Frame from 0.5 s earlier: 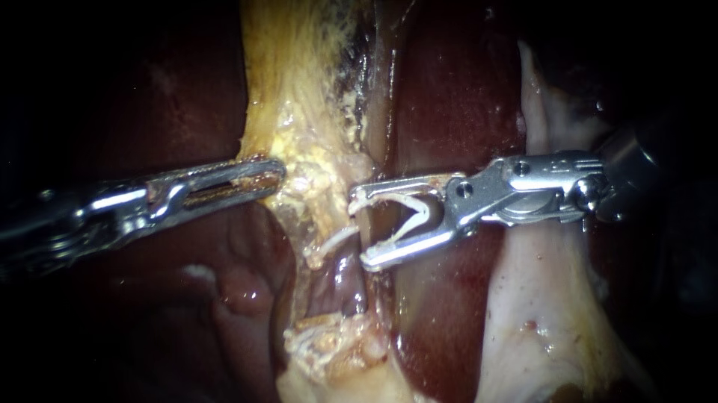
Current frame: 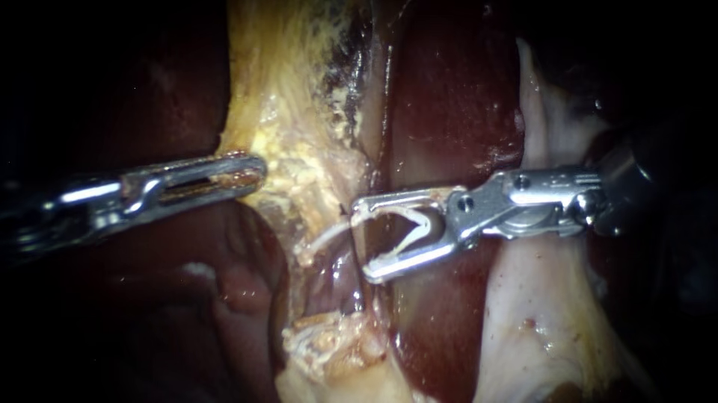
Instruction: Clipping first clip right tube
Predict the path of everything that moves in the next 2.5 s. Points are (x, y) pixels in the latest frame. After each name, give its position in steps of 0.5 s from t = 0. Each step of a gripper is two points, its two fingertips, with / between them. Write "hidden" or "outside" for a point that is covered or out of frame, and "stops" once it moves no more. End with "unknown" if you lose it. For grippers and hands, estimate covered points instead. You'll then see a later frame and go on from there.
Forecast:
white surgical clip: (396, 233) (386, 260) (376, 288) (363, 316) (352, 330) (358, 324)
yellowish gallbladder tissue: (297, 123) (287, 124) (276, 125) stops
left gripper: (265, 163)/(260, 180) (245, 161)/(239, 179) (224, 158)/(218, 177) stops
right gripper: (355, 207)/(368, 276) (347, 240)/(360, 300) (339, 272)/(351, 324) (325, 302)/(342, 356) (319, 324)/(331, 363) (325, 326)/(332, 345)

